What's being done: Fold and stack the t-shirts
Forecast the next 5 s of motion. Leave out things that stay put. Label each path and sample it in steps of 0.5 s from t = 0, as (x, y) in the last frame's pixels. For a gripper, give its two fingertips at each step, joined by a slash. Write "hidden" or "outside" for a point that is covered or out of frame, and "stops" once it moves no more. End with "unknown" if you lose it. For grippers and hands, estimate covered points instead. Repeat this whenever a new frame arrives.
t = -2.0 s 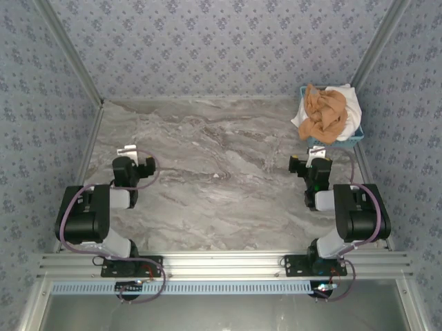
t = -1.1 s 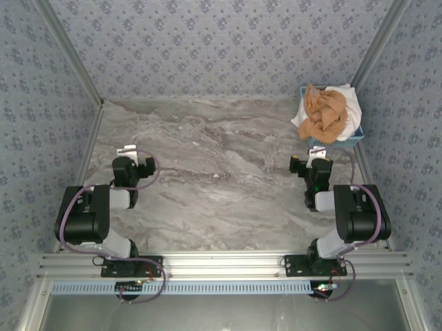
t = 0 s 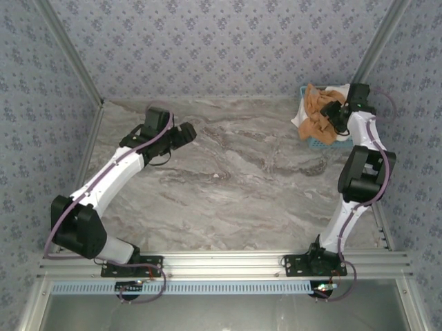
orange t-shirt with cartoon print: (323, 115) (319, 85) (253, 98) (215, 151) (206, 172) (205, 172) (204, 172) (205, 157) (215, 110) (211, 127) (201, 104)
robot's left gripper: (171, 141)/(190, 131) (172, 147)/(188, 138) (158, 141)/(176, 130) (158, 157)/(176, 147) (180, 166)/(199, 161) (173, 144)/(190, 136) (193, 141)/(202, 139) (187, 128)/(187, 128) (150, 71)/(150, 71) (139, 83)/(139, 83) (123, 40)/(123, 40)
robot's right gripper: (324, 112)/(333, 121) (325, 96)/(326, 97) (259, 66)/(260, 66) (223, 163)/(235, 163) (237, 164)/(248, 168) (232, 173)/(234, 174) (237, 169)/(237, 169) (244, 141)/(244, 142) (264, 85)/(264, 86) (275, 94)/(276, 94) (282, 73)/(282, 73)

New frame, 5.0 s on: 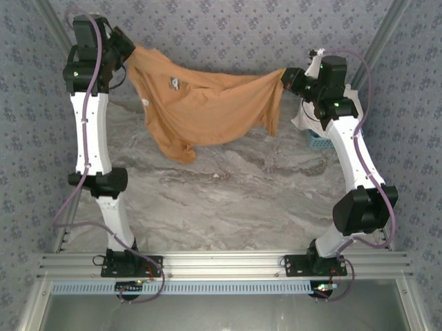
orange t-shirt with cartoon print: (201, 104) (227, 121) (222, 153) (218, 184) (218, 184) (221, 160) (225, 136) (229, 136) (232, 137) (227, 142) (223, 147)
robot's left gripper: (123, 39)/(123, 39) (169, 103)/(169, 103) (159, 204)/(164, 201) (155, 192)/(165, 186) (155, 192)/(170, 187) (159, 182)/(168, 179) (148, 153)/(155, 148) (169, 183)/(179, 179) (178, 169)/(185, 166) (168, 158)/(168, 158) (155, 188)/(167, 179)
robot's right gripper: (282, 72)/(282, 73) (278, 125)/(279, 125) (287, 185)/(295, 190) (266, 168)/(274, 174) (269, 180)/(273, 183) (273, 151)/(273, 151) (281, 109)/(281, 110) (284, 178)/(284, 178) (284, 175)/(284, 176) (291, 159)/(291, 159) (295, 163)/(296, 164)

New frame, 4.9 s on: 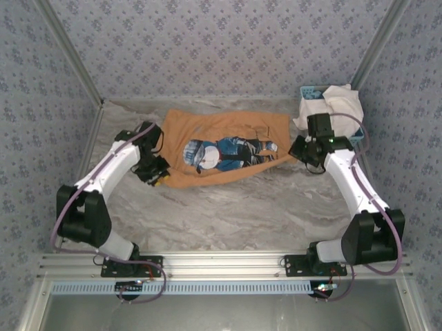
orange t-shirt with cartoon print: (224, 146) (222, 152) (221, 156) (221, 151) (214, 160) (220, 157) (222, 157) (222, 156) (219, 151) (205, 133) (204, 125)
robot's left gripper: (159, 181)/(163, 178) (155, 198)/(168, 189) (152, 187)/(161, 180) (155, 165)/(155, 165) (136, 171)/(136, 171) (142, 145)/(146, 142) (164, 174)/(176, 169) (174, 193)/(185, 189) (173, 162)/(173, 162) (117, 106)/(117, 106) (89, 54)/(89, 54)
robot's right gripper: (295, 153)/(295, 153) (296, 169)/(296, 170) (295, 168)/(295, 168) (296, 161)/(296, 161) (309, 154)/(309, 154) (300, 149)/(300, 149) (293, 146)/(294, 147) (289, 151)/(289, 151) (290, 146)/(290, 146) (299, 97)/(300, 97) (306, 82)/(306, 82)

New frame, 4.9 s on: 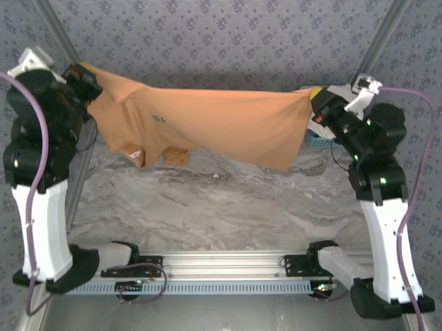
orange t-shirt with cartoon print: (204, 123) (207, 132) (206, 125) (206, 124) (206, 146) (210, 154) (214, 162) (212, 168) (205, 171) (199, 175) (196, 177)
robot's left gripper: (82, 67)/(82, 67) (122, 51)/(122, 51) (99, 17)/(99, 17) (158, 179)/(158, 179) (164, 209)/(164, 209) (161, 225)/(163, 222) (159, 170)/(163, 165) (161, 153)/(163, 151) (132, 166)/(135, 161) (151, 115)/(153, 111) (150, 127)/(155, 122)
robot's right gripper: (313, 89)/(313, 89) (283, 70)/(284, 70) (311, 31)/(311, 31) (278, 134)/(279, 135) (284, 175)/(285, 175) (292, 207)/(293, 208) (288, 178)/(294, 182) (270, 161)/(275, 164) (245, 174)/(251, 176) stops

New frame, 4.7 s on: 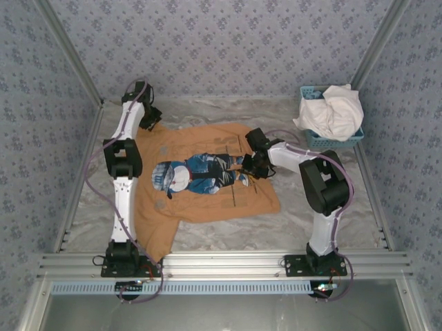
orange t-shirt with cartoon print: (196, 177) (196, 177) (196, 177) (196, 176) (198, 170) (203, 157) (205, 151) stops
robot's left gripper: (152, 125)/(155, 122) (152, 125)/(154, 123) (167, 118)/(167, 118) (160, 113)/(172, 108) (140, 144)/(144, 140) (153, 124)/(157, 119) (143, 117)/(153, 108) (142, 211)/(150, 205) (150, 228)/(159, 221) (154, 210)/(154, 210) (152, 211)/(152, 211)
robot's right gripper: (244, 174)/(248, 176) (245, 174)/(248, 176) (245, 174)/(248, 176) (245, 173)/(251, 176) (243, 152)/(248, 155) (249, 142)/(253, 145) (259, 119)/(266, 125) (271, 162)/(278, 168) (275, 182)/(282, 187) (281, 184)/(287, 188) (279, 186)/(283, 189)

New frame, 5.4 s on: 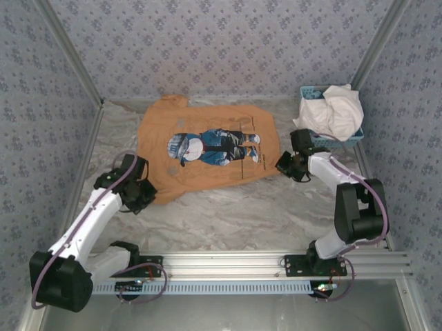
orange t-shirt with cartoon print: (206, 148) (210, 156) (213, 164) (213, 159) (213, 154) (213, 152) stops
robot's left gripper: (149, 198)/(149, 198) (143, 202)/(143, 202) (156, 213)/(156, 213) (159, 172)/(159, 172) (157, 152)/(157, 152) (158, 145)/(158, 145) (158, 141)/(158, 141) (157, 135)/(157, 134) (136, 170)/(147, 164) (138, 187)/(146, 183) (135, 180)/(135, 180)
robot's right gripper: (280, 170)/(281, 170) (287, 181)/(287, 181) (289, 205)/(289, 205) (288, 186)/(289, 187) (287, 172)/(287, 173) (285, 164)/(285, 165) (283, 161)/(284, 161) (283, 157)/(284, 158) (282, 162)/(292, 168) (282, 175)/(292, 182) (287, 181)/(288, 182)

